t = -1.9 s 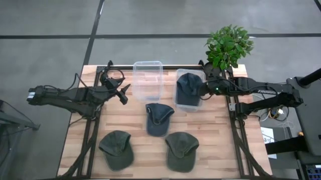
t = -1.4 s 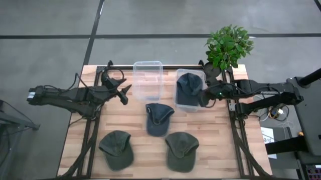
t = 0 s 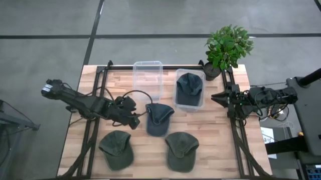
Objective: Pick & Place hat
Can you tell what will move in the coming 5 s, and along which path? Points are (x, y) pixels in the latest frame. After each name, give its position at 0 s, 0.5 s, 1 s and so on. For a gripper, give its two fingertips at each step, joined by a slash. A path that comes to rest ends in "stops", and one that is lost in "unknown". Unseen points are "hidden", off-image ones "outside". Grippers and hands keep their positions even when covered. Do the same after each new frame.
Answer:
blue baseball cap: (159, 119) (159, 119) (159, 119) (159, 119) (159, 119) (159, 119) (157, 120) (157, 122) (157, 127) (163, 128) (169, 129)
robot's left gripper: (136, 110)/(140, 115) (138, 114)/(143, 118) (140, 117)/(145, 120) (144, 119)/(150, 121) (146, 118)/(151, 120) (145, 120)/(151, 121) (148, 122)/(148, 122) (148, 123)/(148, 123) (146, 128)/(146, 128) (151, 126)/(151, 126) (158, 129)/(158, 129)
robot's right gripper: (211, 99)/(211, 97) (210, 99)/(211, 97) (211, 102)/(211, 100) (207, 106)/(207, 104) stops

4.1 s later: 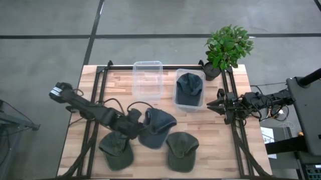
blue baseball cap: (157, 127) (164, 129) (171, 130) (176, 106) (180, 87) (178, 78) (178, 77) (177, 76) (177, 77) stops
robot's left gripper: (146, 128)/(146, 128) (152, 126)/(152, 126) (160, 129)/(160, 129) (159, 102)/(159, 102) (167, 92)/(167, 92) (165, 84)/(165, 84) (165, 84)/(165, 84) (163, 83)/(163, 83) (163, 85)/(163, 85) (164, 86)/(164, 86) (164, 87)/(164, 87)
robot's right gripper: (207, 107)/(206, 105) (207, 107)/(206, 105) (207, 107)/(206, 105) (207, 106)/(207, 104) (204, 102)/(203, 100) (197, 101)/(197, 99) (188, 101)/(188, 99) (186, 104)/(187, 101) (187, 95)/(191, 89) (180, 93)/(185, 86) (181, 87)/(181, 87)

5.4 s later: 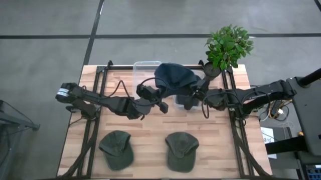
blue baseball cap: (176, 80) (186, 74) (192, 77) (190, 83) (190, 86) (188, 89) stops
robot's left gripper: (163, 88)/(164, 89) (157, 88)/(158, 89) (150, 89)/(151, 90) (148, 91)/(149, 93) (148, 91)/(149, 93) (148, 91)/(149, 93) (148, 91)/(149, 93) (148, 92)/(149, 93) (146, 108)/(147, 110) (142, 116)/(143, 117) (142, 112)/(143, 114)
robot's right gripper: (182, 85)/(183, 85) (191, 81)/(191, 81) (197, 83)/(197, 83) (197, 88)/(198, 88) (196, 90)/(197, 90) (195, 92)/(197, 92) (196, 93)/(198, 93) (199, 99)/(201, 99) (203, 122)/(204, 121) (207, 140)/(209, 139) (202, 153)/(205, 150)

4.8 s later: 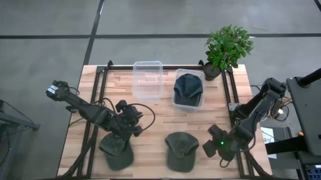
green baseball cap: (182, 152) (182, 152) (182, 152) (181, 152) (180, 150) (175, 144) (172, 135) (175, 124) (179, 118) (183, 115) (186, 111)
robot's left gripper: (142, 113)/(143, 114) (141, 112)/(142, 114) (139, 112)/(139, 113) (135, 111)/(136, 112) (132, 113)/(132, 114) stops
robot's right gripper: (205, 147)/(207, 146) (198, 157)/(203, 154) (194, 160)/(199, 157) (189, 158)/(195, 156) (187, 153)/(191, 152) (187, 150)/(187, 150) (184, 133)/(184, 133) (188, 124)/(188, 124) (191, 128)/(191, 128) (210, 143)/(210, 143) (206, 133)/(206, 133)

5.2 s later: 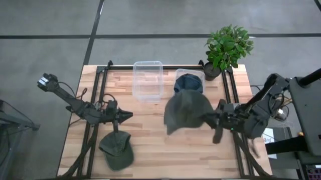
green baseball cap: (188, 110) (178, 105) (169, 100) (163, 97) (162, 95) (161, 97) (159, 97) (151, 103) (142, 109) (137, 109) (142, 95)
robot's left gripper: (132, 114)/(132, 115) (135, 113)/(135, 115) (136, 114)/(136, 115) (141, 109)/(141, 113) (147, 106)/(150, 112) (149, 100)/(152, 105) (151, 102)/(151, 102) (146, 96)/(146, 96) (140, 102)/(140, 102) (127, 117)/(127, 117) (140, 99)/(140, 99)
robot's right gripper: (199, 115)/(199, 115) (183, 107)/(183, 107) (176, 102)/(176, 102) (175, 101)/(176, 101) (176, 100)/(176, 99) (173, 103)/(173, 103) (172, 105)/(172, 105) (174, 109)/(176, 106) (184, 110)/(187, 107) (185, 113)/(187, 109) (186, 112)/(188, 109)

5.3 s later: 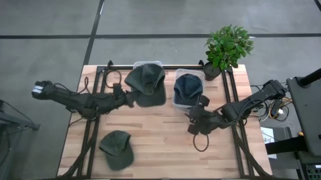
green baseball cap: (146, 85) (149, 80) (151, 77) (151, 79) (151, 79) (151, 79) (152, 79) (152, 79) (151, 80) (151, 82) (150, 84)
robot's left gripper: (141, 90)/(141, 90) (141, 77)/(141, 77) (143, 78)/(143, 78) (142, 80)/(143, 80) (142, 80)/(143, 80) (142, 80)/(143, 80) (142, 80)/(145, 80) (142, 79)/(145, 80) (139, 79)/(142, 79) (136, 72)/(139, 73) (131, 93)/(134, 94)
robot's right gripper: (185, 113)/(186, 109) (186, 119)/(186, 115) stops

